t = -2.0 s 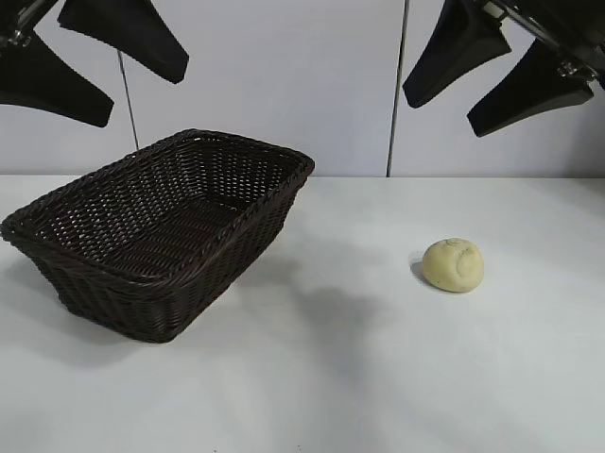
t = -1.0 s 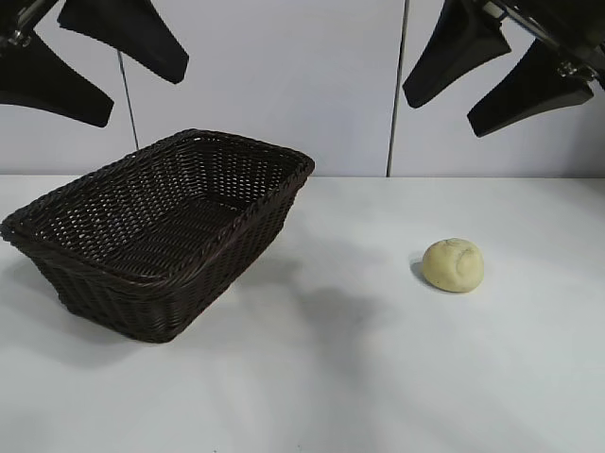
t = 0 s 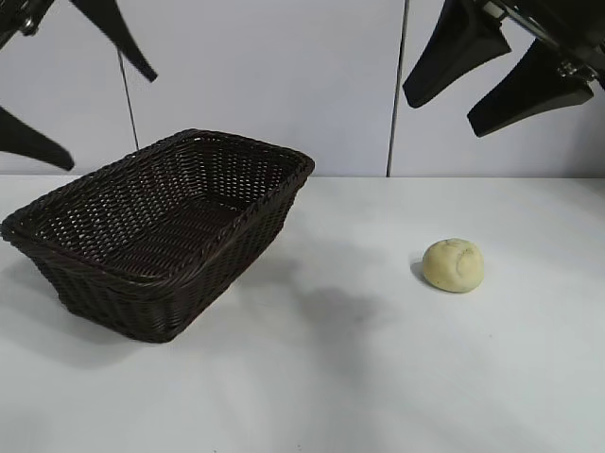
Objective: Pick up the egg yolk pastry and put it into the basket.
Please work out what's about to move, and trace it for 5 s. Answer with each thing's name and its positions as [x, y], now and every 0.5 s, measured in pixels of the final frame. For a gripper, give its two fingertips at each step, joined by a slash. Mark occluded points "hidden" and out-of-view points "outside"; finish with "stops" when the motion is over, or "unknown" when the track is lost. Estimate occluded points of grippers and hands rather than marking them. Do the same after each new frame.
dark brown wicker basket: [161, 232] [161, 232] [161, 232] [165, 231] [177, 227] [181, 216] [207, 189] [243, 180] [246, 224] [247, 235] [246, 233]
robot's left gripper: [90, 149]/[144, 92] [24, 213]/[87, 167] [59, 292]/[117, 251] [85, 309]/[123, 280] [104, 293]/[113, 286] [86, 261]/[94, 254] [88, 240]/[97, 233] [98, 194]/[107, 189] [109, 219]/[117, 216] [116, 230]/[124, 228] [117, 229]/[124, 226]

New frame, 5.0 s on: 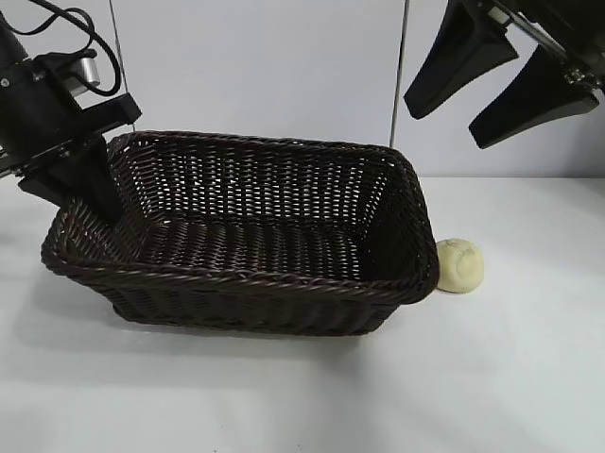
dark brown wicker basket: [246, 233] [247, 237] [251, 268] stops
robot's left gripper: [117, 229]/[124, 226] [117, 231]/[125, 229] [126, 270]/[134, 268] [122, 256]/[161, 242] [111, 188]/[153, 173] [36, 183]/[84, 182] outside/[20, 183] outside outside outside outside

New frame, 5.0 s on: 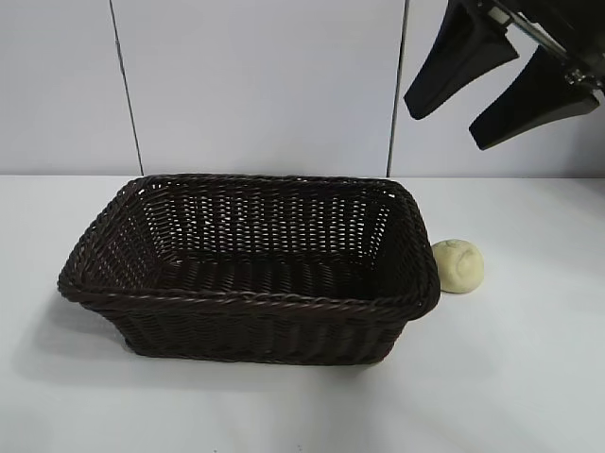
pale yellow egg yolk pastry: [453, 265] [453, 265] [453, 265] [453, 265] [453, 265] [453, 265] [453, 265] [457, 264] [462, 263] [466, 230] [406, 196]
robot's right gripper: [416, 119]/[460, 141] [416, 119]/[460, 141] [419, 120]/[463, 142] [502, 171]/[562, 175] [536, 183]/[596, 192] [487, 231]/[540, 244] [461, 250]/[510, 266] [457, 269]/[502, 285] [477, 270]/[482, 272] [482, 222]/[485, 223] [476, 161]/[478, 162]

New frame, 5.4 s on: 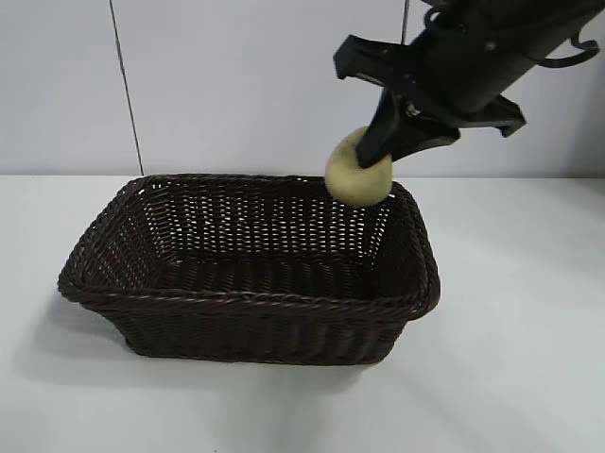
pale yellow egg yolk pastry: [358, 168] [297, 189] [288, 249] [285, 274] stops
robot's right gripper: [364, 165]/[365, 166] [268, 193]/[270, 194] [270, 260]/[280, 261] [245, 155]/[286, 167] [337, 151]/[382, 160] [496, 168]/[546, 169] outside outside outside stops

